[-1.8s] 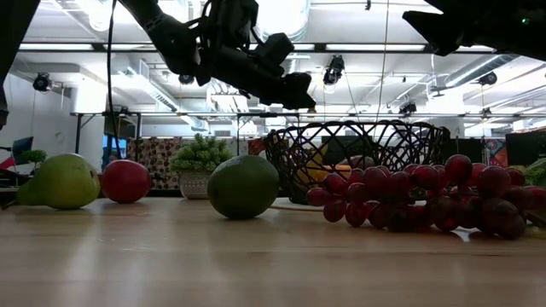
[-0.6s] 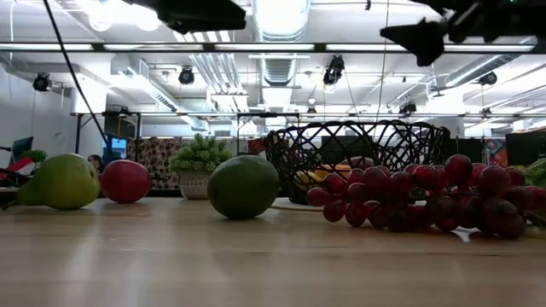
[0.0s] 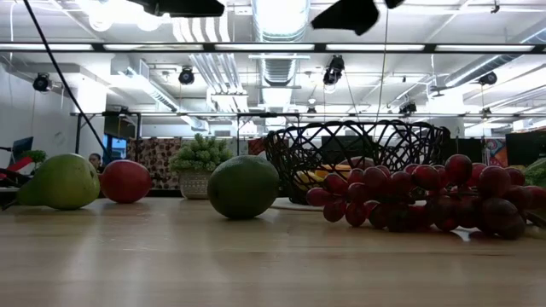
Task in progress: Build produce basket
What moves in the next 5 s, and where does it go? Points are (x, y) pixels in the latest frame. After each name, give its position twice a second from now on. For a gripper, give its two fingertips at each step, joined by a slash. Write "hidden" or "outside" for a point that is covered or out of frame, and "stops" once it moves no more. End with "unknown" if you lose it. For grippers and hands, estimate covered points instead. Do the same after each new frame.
dark green avocado: (243, 187) (243, 187) (243, 187) (243, 187) (245, 187) (241, 180) (230, 120) (295, 78) (360, 115) (389, 154) (392, 167)
robot's left gripper: (221, 11)/(223, 9) (202, 14)/(203, 14) (192, 16)/(193, 16) (192, 14)/(193, 13) (192, 14)/(193, 14) (192, 13)/(193, 13) stops
robot's right gripper: outside/(311, 20) (275, 57)/(260, 70) (242, 138)/(227, 135) (241, 181)/(226, 171) (238, 185)/(228, 175) (236, 183)/(229, 181) (215, 106)/(213, 115) (289, 59)/(292, 71) (352, 106)/(354, 113) (377, 152)/(379, 153) (379, 156)/(381, 155)

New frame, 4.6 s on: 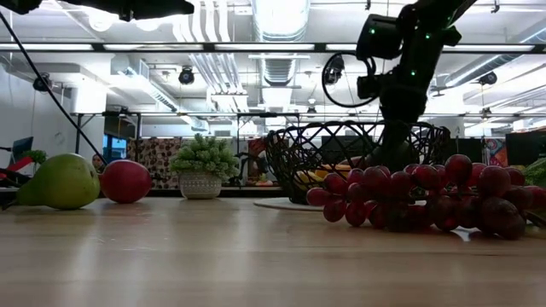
dark green avocado: (393, 161) (392, 168) (390, 175) stops
bunch of red grapes: (429, 196) (429, 196) (429, 196) (429, 196) (429, 196) (429, 196) (429, 196) (429, 196) (430, 182) (402, 112) (345, 43)
robot's right gripper: (379, 156)/(380, 156) (378, 156)/(381, 154) (360, 115)/(366, 120) (339, 10)/(344, 43) outside/(378, 3) (452, 109)/(454, 135) (421, 187)/(423, 181) (431, 228)/(429, 208) (428, 210)/(427, 205) (374, 80)/(375, 83) outside

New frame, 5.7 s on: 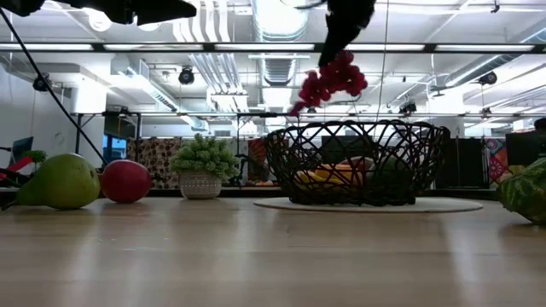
bunch of red grapes: (330, 83) (329, 117) (321, 140) (320, 152) (321, 162) (321, 168) stops
robot's left gripper: (194, 10)/(195, 12) (194, 8)/(195, 10) (194, 8)/(195, 10) (194, 7)/(196, 9) (194, 8)/(196, 10) (194, 9)/(196, 10) (194, 12)/(196, 9) (187, 53)/(189, 39) (125, 107)/(121, 103) (55, 137)/(31, 143) (46, 139)/(20, 147)
robot's right gripper: (319, 68)/(319, 68) (321, 101)/(321, 100) (312, 122)/(312, 122) (310, 140)/(309, 139) (309, 124)/(306, 119) (318, 96)/(319, 99) (304, 61)/(304, 63) (332, 24)/(329, 26) (345, 12)/(341, 16) (355, 23)/(352, 28) (358, 31)/(353, 35)

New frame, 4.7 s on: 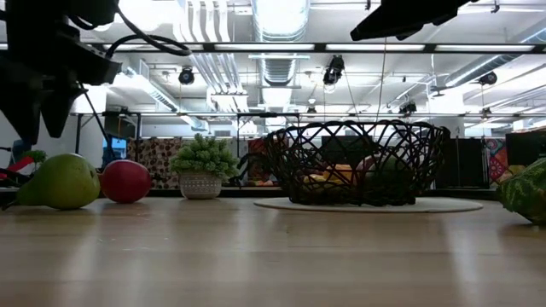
green pear: (60, 182) (65, 182) (70, 182) (81, 179) (101, 174) (148, 125) (236, 13) (255, 8) (274, 3) (280, 1) (282, 1)
robot's left gripper: (51, 137)/(29, 142) (53, 138)/(25, 151) (53, 157)/(24, 171) (81, 178)/(59, 192) (83, 196)/(64, 211) (145, 154)/(141, 159) (243, 45)/(244, 39) (270, 15)/(272, 6) (285, 12)/(289, 3) (294, 2)/outside (294, 2)/outside
robot's right gripper: (356, 28)/(352, 32) (358, 31)/(353, 36) (361, 34)/(354, 39) (363, 34)/(356, 40) (363, 35)/(356, 41) (353, 22)/(347, 30) (315, 5)/(313, 13) outside/(297, 2) outside outside outside

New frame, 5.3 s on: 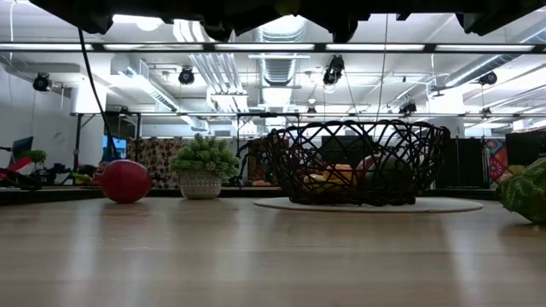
green pear: (283, 1) (293, 0) (320, 30) (351, 77) (355, 106) (359, 135) (363, 147) (368, 156) (372, 164) stops
robot's left gripper: (293, 11)/outside (263, 43)/(268, 38) (226, 43)/(227, 41) (211, 22)/(212, 21) (201, 24)/(207, 30) (200, 25)/(206, 31) (201, 26)/(207, 33) (201, 28)/(206, 34) (210, 19)/(212, 16) (260, 14)/(260, 12) (316, 62)/(320, 60)
robot's right gripper: outside outside (304, 8)/(309, 25) (358, 76)/(368, 90) (392, 114)/(404, 123) (371, 134)/(380, 142) (371, 137)/(381, 146) (370, 124)/(381, 135) (354, 66)/(357, 73) (368, 62)/(369, 66) (397, 79)/(398, 82)

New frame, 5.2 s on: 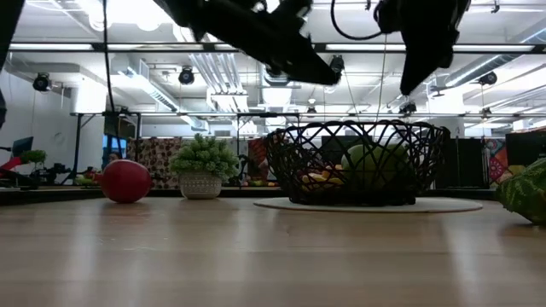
dark green avocado: (390, 177) (390, 177) (390, 177) (390, 177) (377, 178) (369, 179) stops
bunch of red grapes: (321, 168) (321, 168) (321, 168) (321, 168) (311, 170) (305, 171) stops
green pear: (373, 165) (373, 165) (373, 165) (373, 165) (360, 166) (352, 167) stops
black wire basket: (357, 163) (357, 163) (357, 163) (357, 163) (346, 163) (339, 164) stops
round pale board: (368, 204) (368, 204) (368, 204) (368, 204) (358, 204) (352, 204) stops
yellow bananas: (326, 177) (326, 177) (326, 177) (326, 177) (316, 178) (309, 178) stops
robot's left gripper: (334, 81)/(338, 80) (359, 111)/(359, 111) (360, 127)/(360, 127) (359, 131)/(359, 131) (357, 135)/(357, 135) (339, 127)/(339, 127) (293, 78)/(293, 78) (270, 58)/(270, 58) (258, 54)/(258, 54) (257, 57)/(257, 57) (257, 62)/(257, 62)
robot's right gripper: (401, 92)/(402, 94) (409, 128)/(410, 129) (406, 151)/(408, 152) (400, 151)/(401, 153) (380, 154)/(382, 157) (371, 138)/(373, 141) (355, 109)/(359, 117) (363, 138)/(379, 149) (362, 156)/(377, 165) (364, 159)/(371, 164) (368, 146)/(368, 146)

